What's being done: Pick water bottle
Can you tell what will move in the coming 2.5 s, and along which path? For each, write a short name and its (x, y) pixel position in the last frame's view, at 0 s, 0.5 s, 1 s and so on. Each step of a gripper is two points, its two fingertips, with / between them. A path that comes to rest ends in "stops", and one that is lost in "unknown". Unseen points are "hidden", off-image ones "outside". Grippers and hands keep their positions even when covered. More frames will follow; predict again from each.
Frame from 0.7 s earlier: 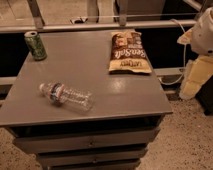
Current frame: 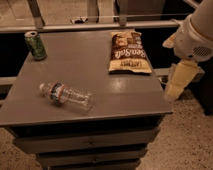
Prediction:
robot gripper: (170, 99)/(164, 45) (128, 104)/(129, 52) (101, 108)/(106, 57) (82, 111)/(90, 62) (69, 114)/(78, 67) (66, 106)/(73, 81)

